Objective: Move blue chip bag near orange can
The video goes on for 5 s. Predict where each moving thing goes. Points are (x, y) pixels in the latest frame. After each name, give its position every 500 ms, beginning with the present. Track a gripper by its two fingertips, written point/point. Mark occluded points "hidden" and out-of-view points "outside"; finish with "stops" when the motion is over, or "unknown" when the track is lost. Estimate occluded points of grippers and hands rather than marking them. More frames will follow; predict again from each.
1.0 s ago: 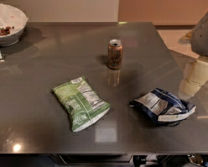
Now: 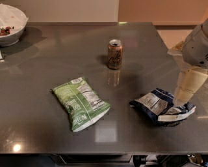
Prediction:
blue chip bag: (163, 108) (163, 108) (163, 108) (163, 108) (163, 108) (163, 108) (162, 103) (162, 97) (158, 88) (153, 82) (147, 76)
robot gripper: (168, 52)/(177, 104) (163, 60)/(182, 113) (161, 66)/(187, 122) (159, 73)/(193, 130) (159, 78)/(195, 136) (162, 88)/(182, 125) (165, 98)/(174, 115) (163, 91)/(169, 99) (155, 82)/(159, 87) (150, 77)/(153, 82) (143, 71)/(146, 77)

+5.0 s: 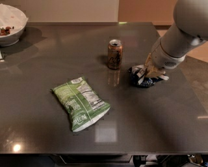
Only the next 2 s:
blue chip bag: (147, 76) (143, 73) (140, 72) stops
robot gripper: (143, 71)/(146, 77) (139, 68)/(142, 74) (136, 67)/(139, 72) (135, 63)/(140, 76) (135, 52)/(142, 88)

